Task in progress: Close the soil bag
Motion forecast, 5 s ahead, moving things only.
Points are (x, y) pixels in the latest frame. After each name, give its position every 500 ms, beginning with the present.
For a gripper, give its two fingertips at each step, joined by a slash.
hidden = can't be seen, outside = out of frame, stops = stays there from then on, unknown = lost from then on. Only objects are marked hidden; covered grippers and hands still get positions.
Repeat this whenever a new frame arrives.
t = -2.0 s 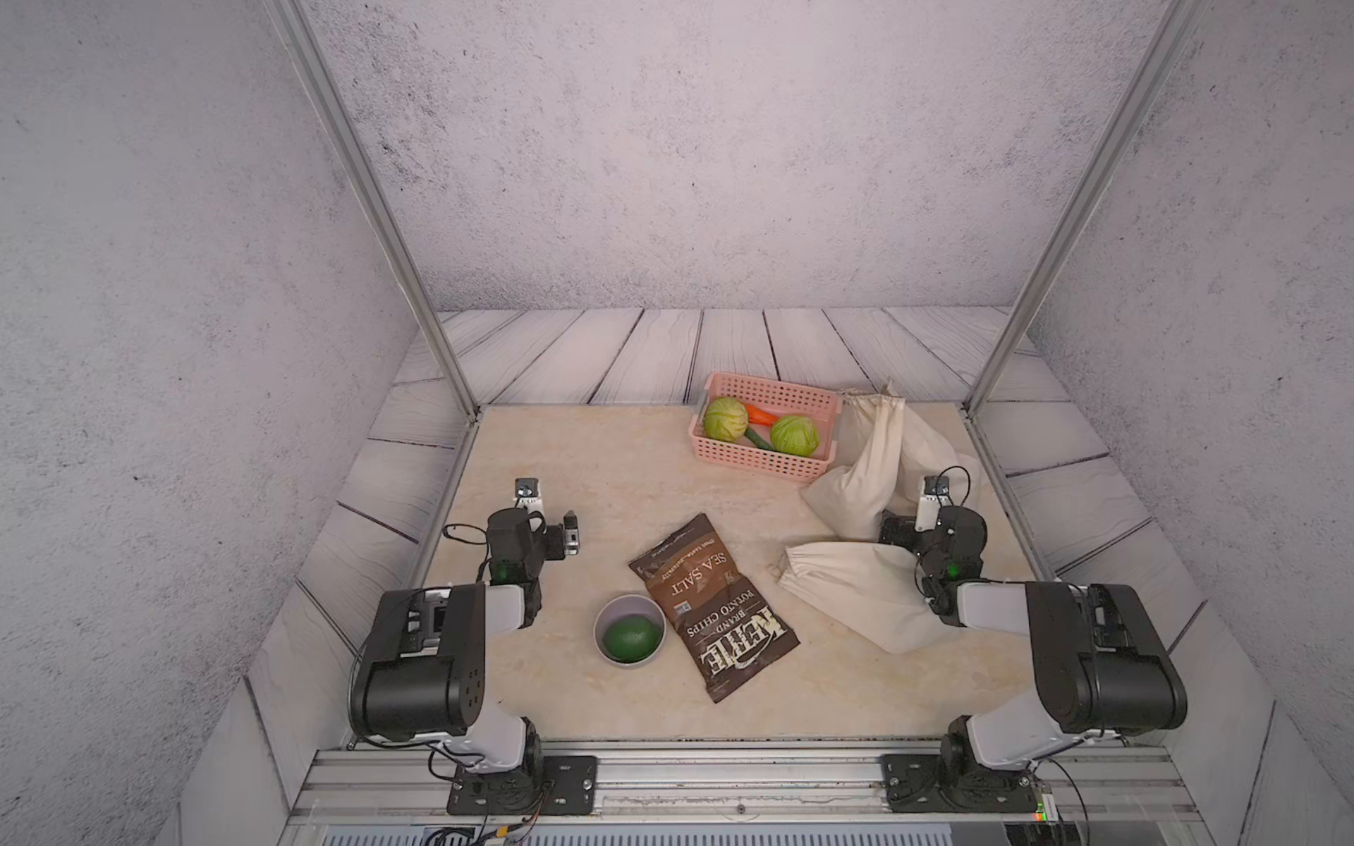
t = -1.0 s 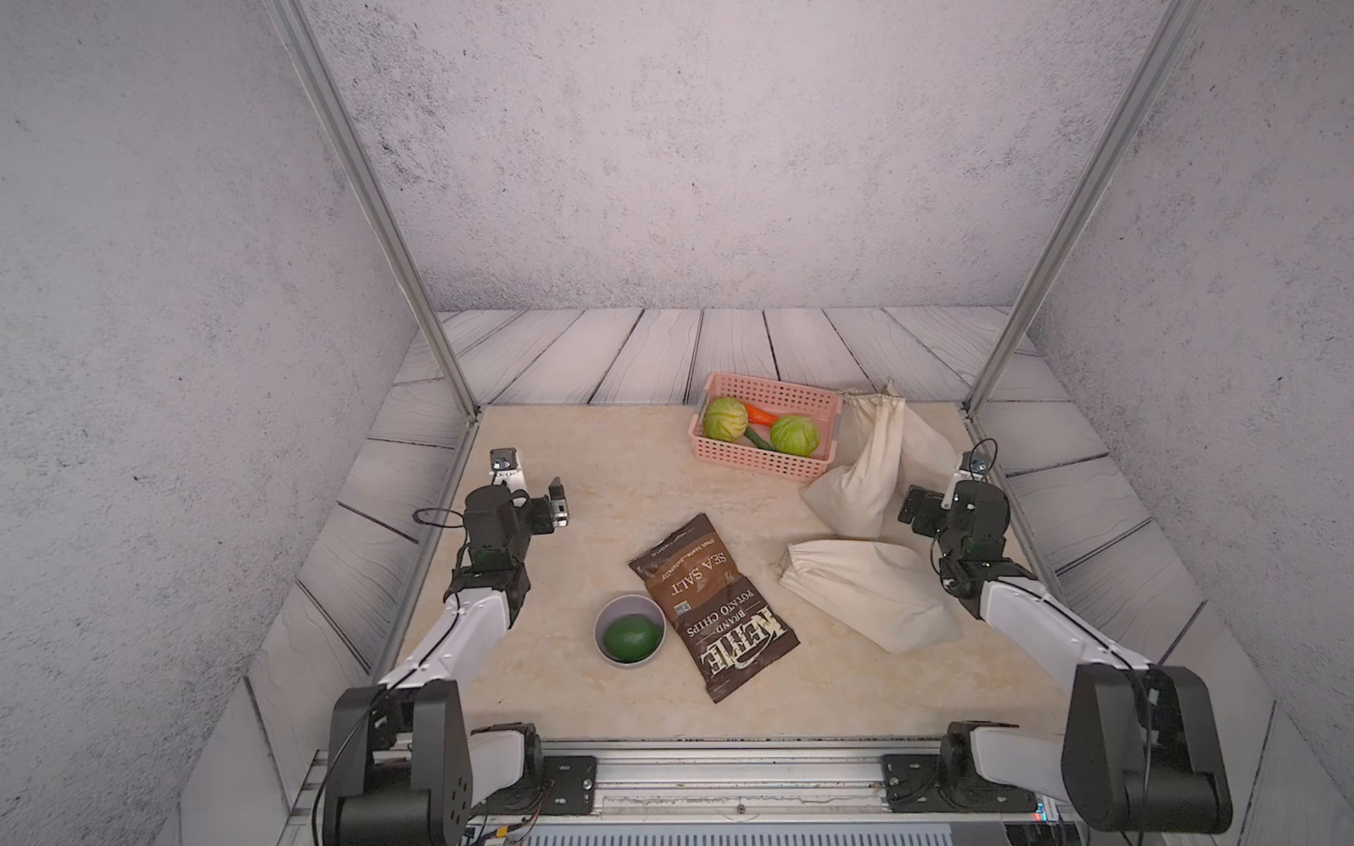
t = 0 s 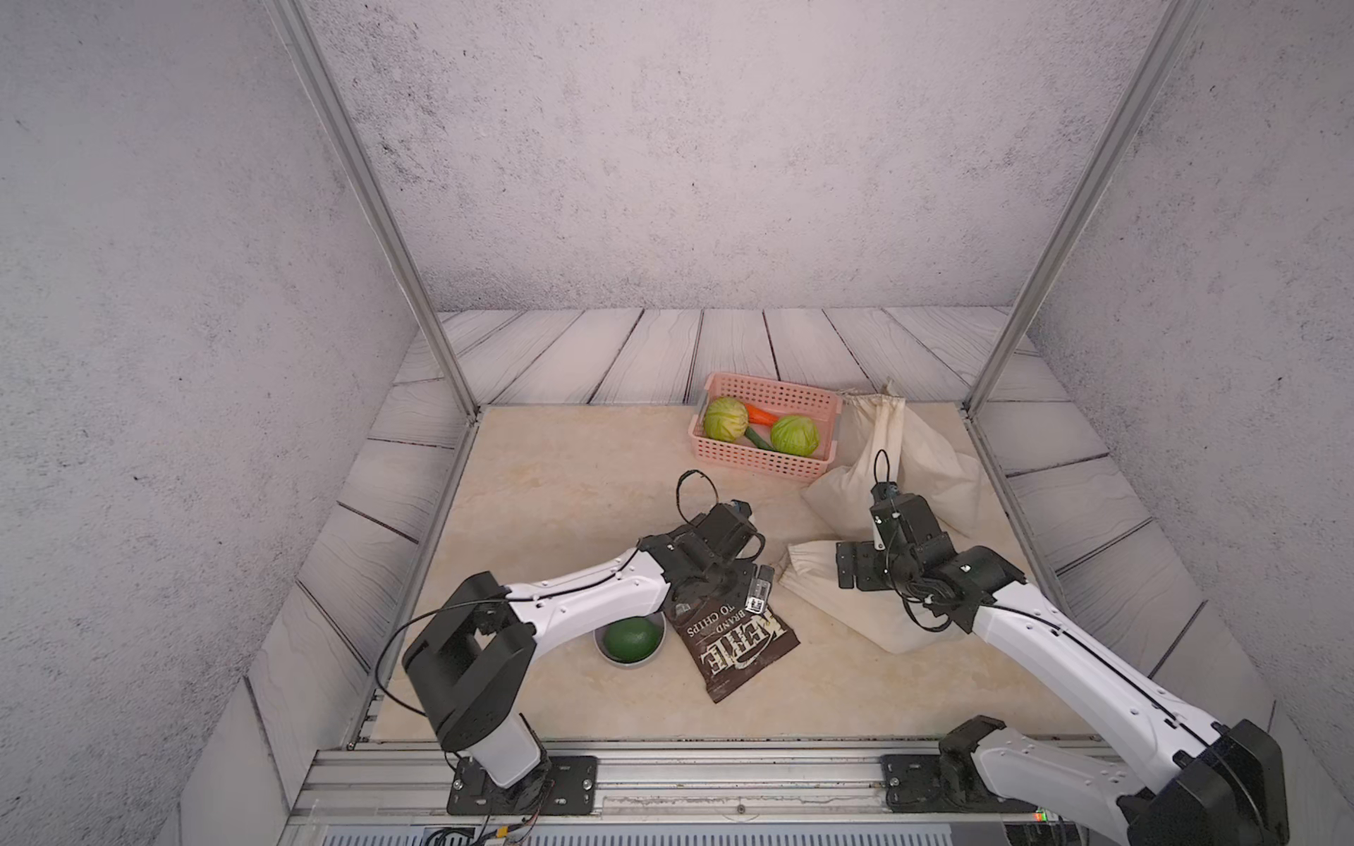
brown Kettle chips bag: (713, 607) (632, 584) (559, 566) (527, 569) stops
cream drawstring cloth bag: (874, 590) (874, 590) (874, 590) (864, 585) (816, 568) (806, 571) (779, 551) (741, 522) stops
robot's left gripper: (718, 573)/(769, 589) (642, 578)/(692, 575) (517, 572)/(560, 540) (568, 525)/(616, 504) (675, 490)/(702, 491) (724, 483)/(749, 491) (733, 492)/(746, 500) (714, 473)/(715, 473) (714, 471)/(714, 471) (693, 467)/(694, 467) (637, 462)/(678, 477)
robot's right gripper: (838, 556)/(895, 556) (832, 562)/(888, 558) (789, 556)/(841, 537) (814, 555)/(815, 554) (794, 503)/(794, 503) (779, 518)/(780, 517) (778, 499)/(779, 498) (745, 453)/(746, 453) (749, 493)/(796, 467) (752, 489)/(753, 488) (751, 489)/(751, 488)

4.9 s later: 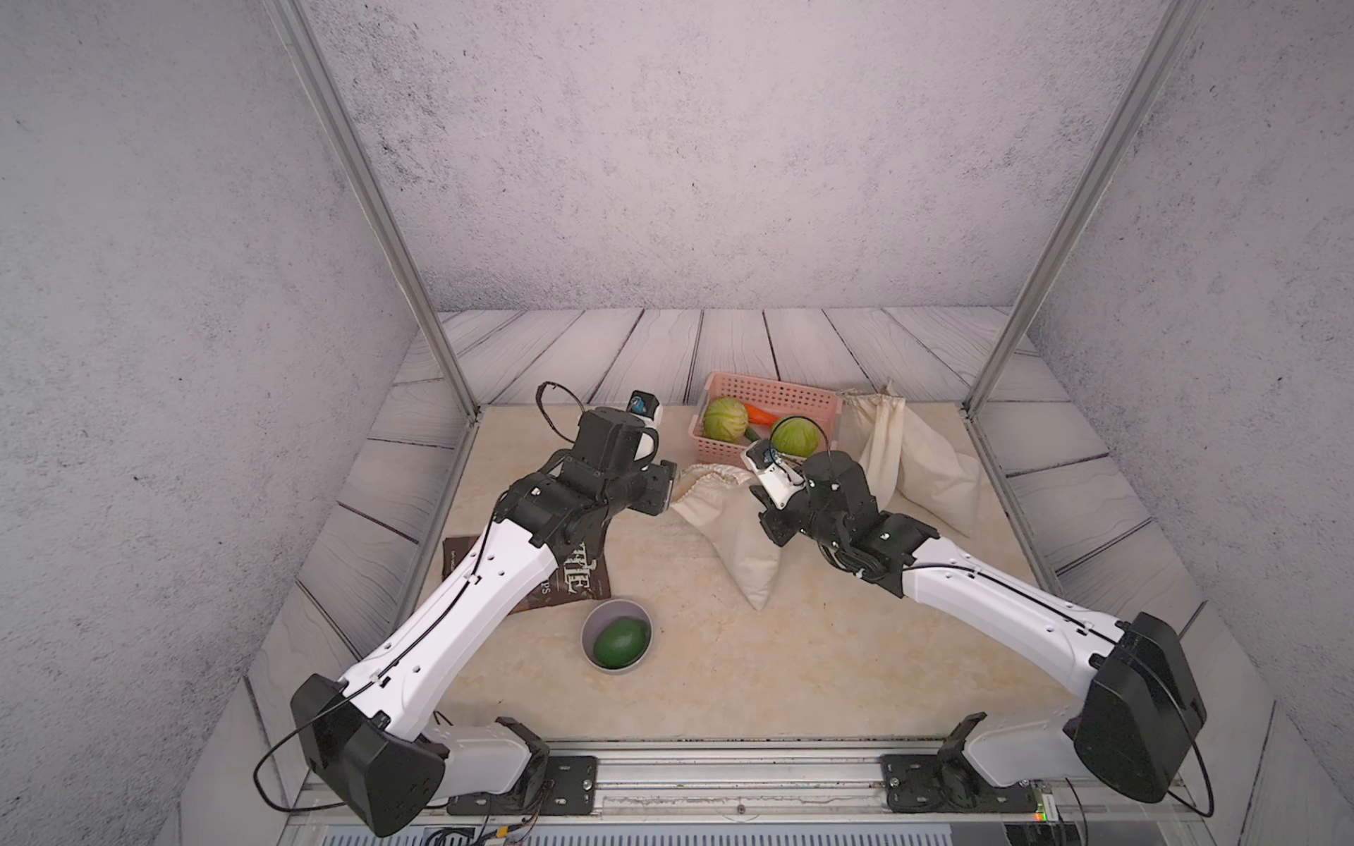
robot's left gripper: (637, 463)/(674, 474) (642, 470)/(681, 488) (630, 469)/(651, 477) (612, 474)/(657, 479) (657, 475)/(691, 471) (656, 487)/(687, 483) (653, 503)/(681, 499) (645, 508)/(674, 507) (662, 518)/(687, 519) (672, 513)/(685, 513) (668, 497)/(669, 497)

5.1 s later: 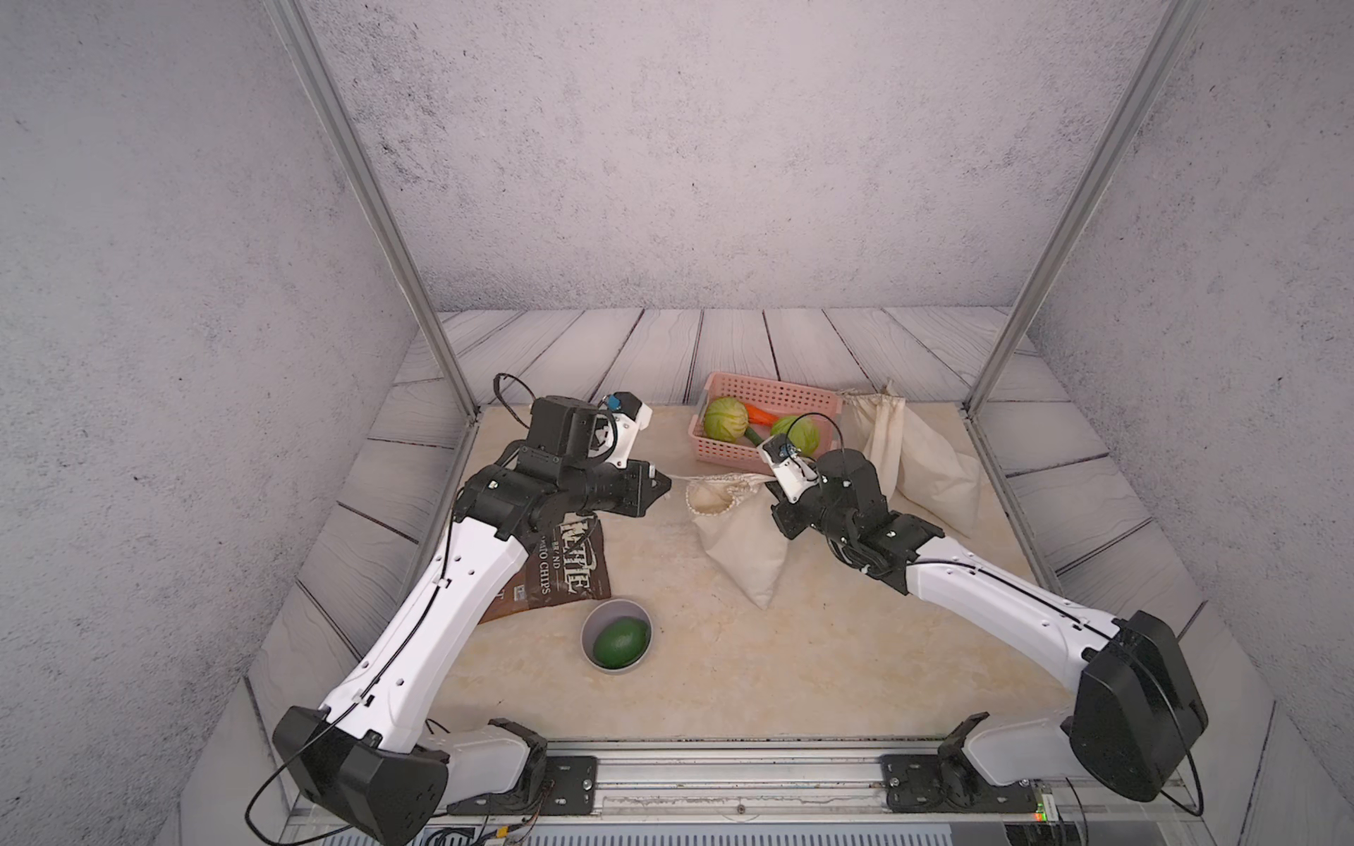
cream drawstring cloth bag: (741, 533) (707, 522) (700, 520) (698, 520) (696, 517) (696, 523) (681, 531) (679, 533) (675, 514) (732, 502) (760, 500)
robot's left gripper: (668, 484)/(668, 485) (691, 444)/(691, 444) (693, 446)/(694, 446) (692, 446)/(692, 446) (644, 422)/(645, 422) (654, 402)/(655, 402) (657, 384)/(658, 384) (657, 383)/(657, 383) (641, 399)/(641, 399) (630, 386)/(631, 385) (553, 322)/(554, 321)
robot's right gripper: (768, 481)/(768, 480) (755, 468)/(786, 439) (703, 468)/(721, 439) (680, 460)/(686, 449) (698, 448)/(700, 445) (741, 459)/(750, 449) (687, 461)/(704, 428) (651, 447)/(662, 427) (684, 424)/(684, 423) (724, 409)/(729, 406) (825, 473)/(825, 473)

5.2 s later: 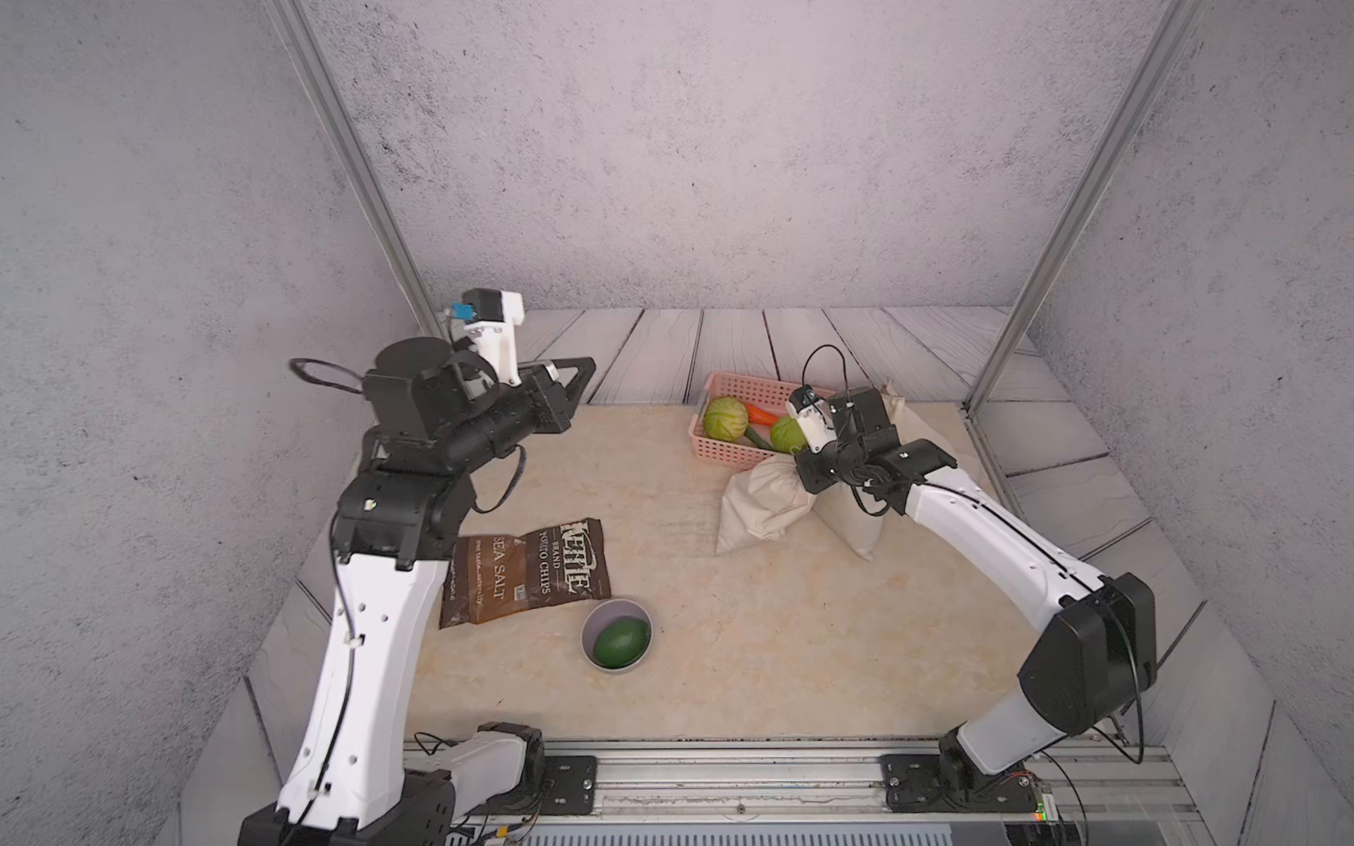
cream drawstring cloth bag: (764, 501) (757, 505) (757, 510) (757, 514) (756, 516) (741, 518) (717, 522) (694, 523) (692, 520) (701, 516) (705, 510)
robot's left gripper: (593, 364)/(594, 364) (667, 449)/(703, 460) (702, 440)/(737, 465) (736, 454)/(757, 478) (746, 452)/(764, 476) (741, 454)/(742, 455) (701, 420)/(702, 420) (701, 432)/(702, 433) (699, 432)/(700, 433) (693, 437)/(694, 437) (667, 440)/(668, 440)
robot's right gripper: (801, 455)/(801, 455) (757, 443)/(757, 442) (755, 465)/(756, 465) (757, 467)/(757, 467) (757, 472)/(757, 472) (767, 460)/(767, 460) (749, 444)/(761, 426) (712, 456)/(724, 436) (695, 447)/(704, 438) (689, 447)/(691, 445) (691, 456)/(697, 450)

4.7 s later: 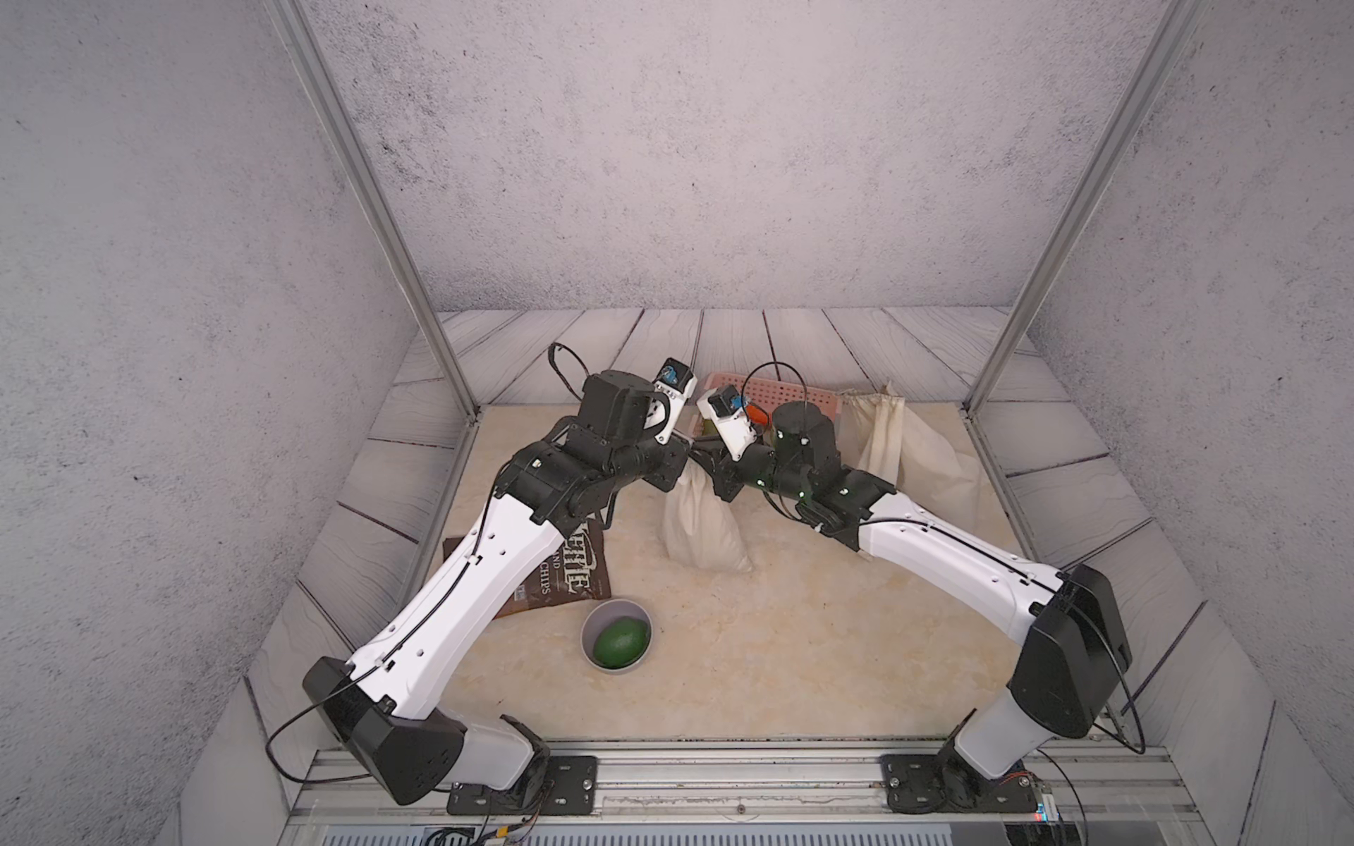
cream drawstring cloth bag: (702, 516) (707, 505) (717, 516) (709, 518) (700, 520) (703, 527) (733, 539) (709, 558) (687, 571) stops
cream drawstring cloth bag: (857, 476) (857, 476) (857, 476) (857, 476) (857, 476) (857, 476) (857, 476) (857, 476) (855, 478) (842, 491) (814, 536)
robot's left gripper: (676, 434)/(677, 435) (670, 427)/(671, 428) (673, 439)/(674, 439) (679, 420)/(680, 420) (682, 423)/(683, 424) (674, 446)/(676, 447) (683, 477)/(684, 477) (615, 573)/(617, 573) (527, 556)/(543, 545) (556, 502)/(605, 489) (673, 488)/(720, 496)
robot's right gripper: (688, 450)/(691, 448) (703, 443)/(708, 438) (709, 490)/(720, 479) (690, 475)/(707, 454) (674, 452)/(689, 436) (696, 468)/(698, 465) (731, 485)/(735, 481) (780, 521)/(820, 498) (867, 427)/(923, 426) (854, 433)/(854, 433) (819, 528)/(819, 527)

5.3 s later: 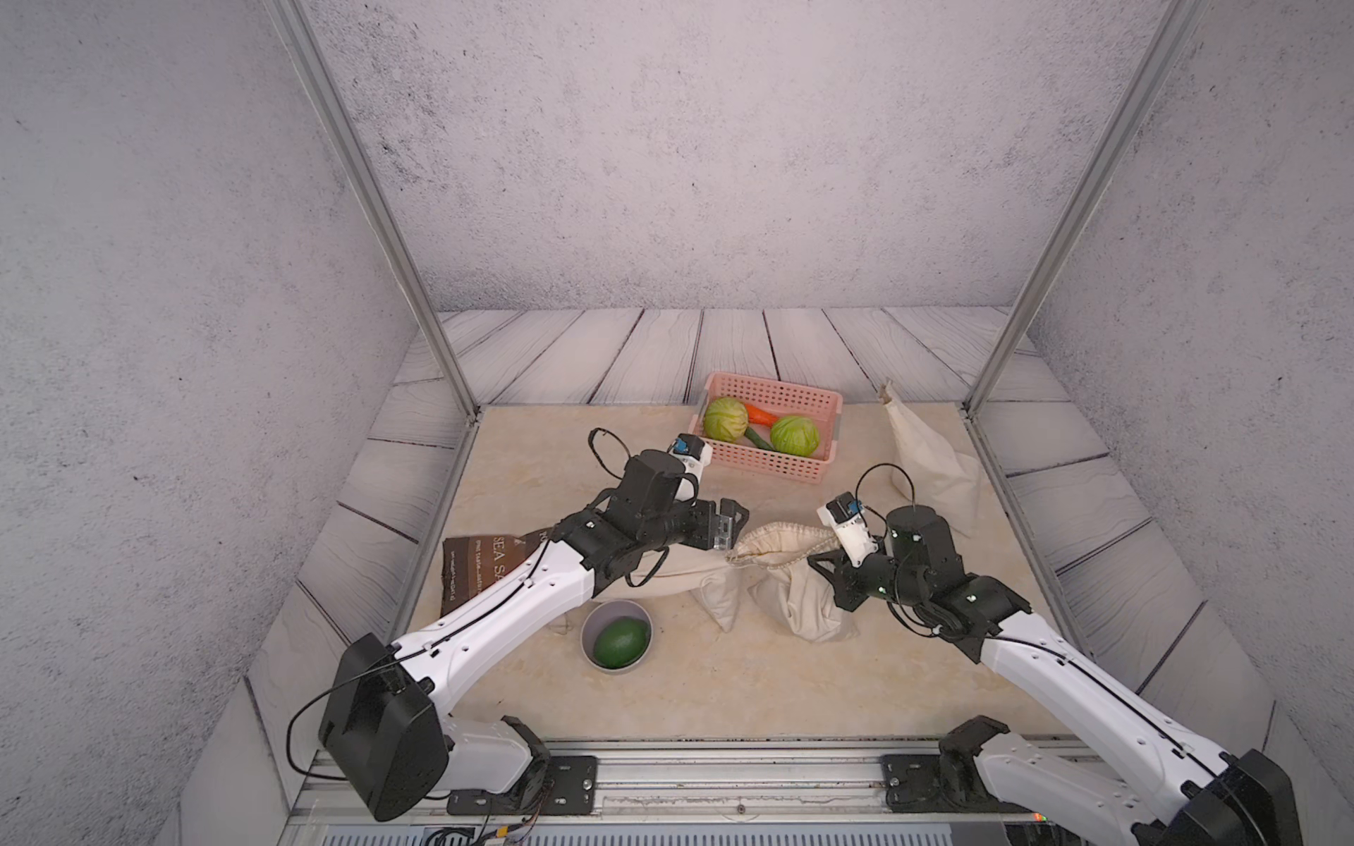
cream drawstring cloth bag: (798, 577) (800, 573) (791, 575) (799, 566) (801, 563) (801, 563) (772, 529) (724, 474) (728, 478) (726, 488) (725, 498)
robot's left gripper: (701, 507)/(748, 516) (708, 543)/(754, 556) (667, 561)/(703, 558) (663, 535)/(705, 546) (700, 521)/(733, 545) (727, 518)/(730, 520) (708, 494)/(710, 495) (693, 437)/(694, 438) (697, 447)/(698, 448) (697, 451)/(699, 452) (655, 439)/(656, 439)
robot's right gripper: (808, 560)/(808, 560) (798, 555)/(798, 555) (804, 541)/(804, 540) (810, 519)/(811, 519) (807, 521)/(808, 520) (808, 519)/(809, 519) (821, 484)/(821, 484) (785, 460)/(810, 442) (716, 466)/(729, 441) (696, 452)/(699, 446) (752, 447)/(759, 440)

